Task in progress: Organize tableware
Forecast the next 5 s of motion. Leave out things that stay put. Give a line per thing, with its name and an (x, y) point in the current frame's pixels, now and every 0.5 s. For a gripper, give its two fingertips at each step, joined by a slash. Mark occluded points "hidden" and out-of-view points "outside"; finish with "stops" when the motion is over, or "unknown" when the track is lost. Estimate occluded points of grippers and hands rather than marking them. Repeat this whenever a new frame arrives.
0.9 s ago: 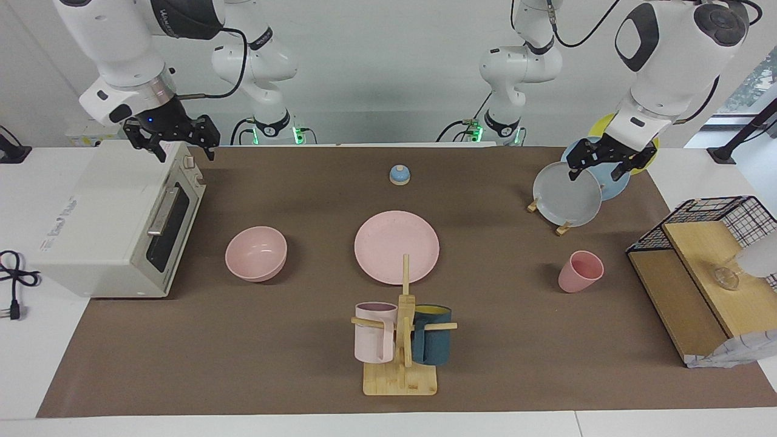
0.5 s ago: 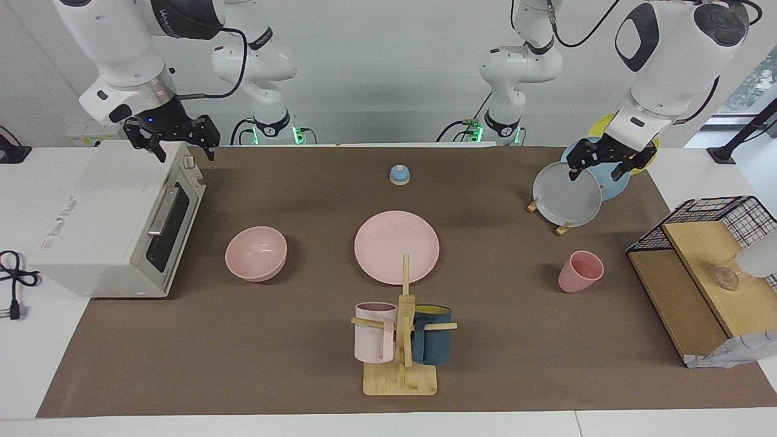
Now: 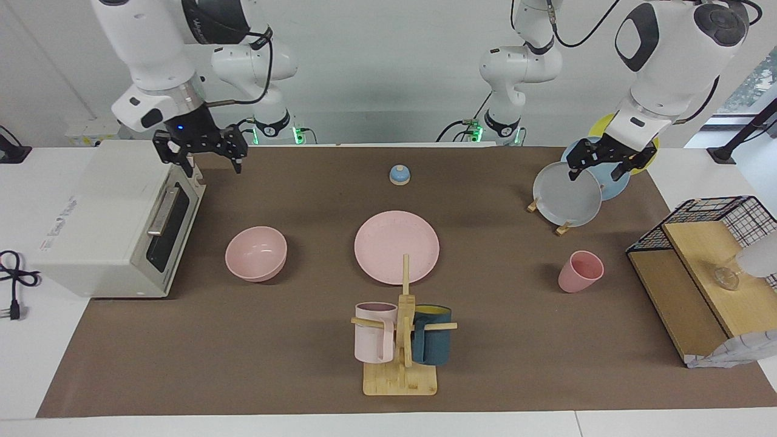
pink bowl: (256, 254) (256, 254) (256, 254) (257, 254) (255, 249) (309, 229) (373, 227) (399, 231) stops
pink handleless cup: (580, 272) (580, 272) (580, 272) (580, 272) (580, 272) (580, 272) (580, 272) (580, 272) (580, 272) (580, 272) (571, 258)
robot's left gripper: (575, 178)/(614, 178) (575, 178)/(614, 178) (575, 178)/(614, 178) (575, 178)/(614, 178) (575, 178)/(614, 178) (573, 176)/(612, 176) (555, 207)/(593, 207) (553, 263)/(587, 261) (557, 267)/(591, 264) (555, 276)/(575, 274) (566, 275)/(568, 275)
robot's right gripper: (192, 174)/(237, 171) (266, 237)/(304, 233) (274, 244)/(303, 242) (278, 247)/(300, 245) (282, 248)/(284, 248) (335, 221)/(337, 220) (413, 233)/(415, 233) (425, 232)/(427, 232) (403, 234)/(427, 234) (303, 203)/(346, 208) (186, 170)/(231, 174)

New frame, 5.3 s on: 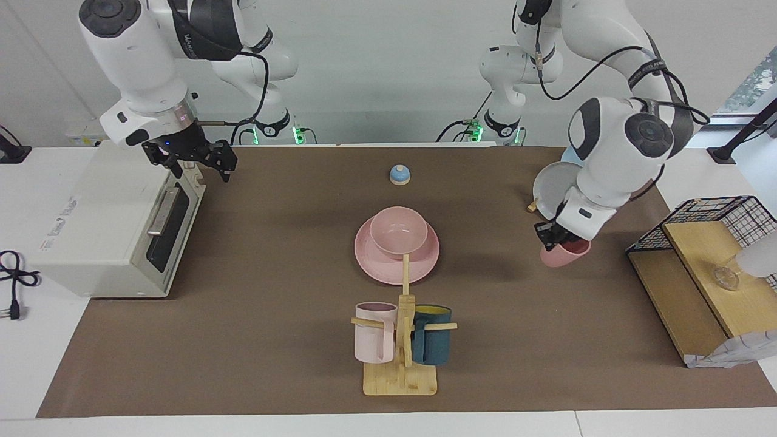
pink handleless cup: (565, 248) (441, 204) (423, 213) (405, 221) (398, 225) stops
robot's left gripper: (549, 249)/(551, 249) (420, 208)/(422, 207) (387, 219)/(389, 218) (381, 227)/(383, 227) (382, 233)/(383, 233) (381, 239)/(399, 232) (464, 216)/(498, 204) (549, 183)/(586, 176) (554, 181)/(590, 174) (569, 161)/(606, 153) (570, 161)/(608, 155)
robot's right gripper: (181, 175)/(225, 179) (182, 167)/(225, 171) (182, 168)/(226, 171) (181, 167)/(225, 170) (177, 164)/(221, 167) (155, 163)/(197, 168) (159, 163)/(202, 167) (159, 163)/(202, 167) (162, 162)/(205, 164) stops

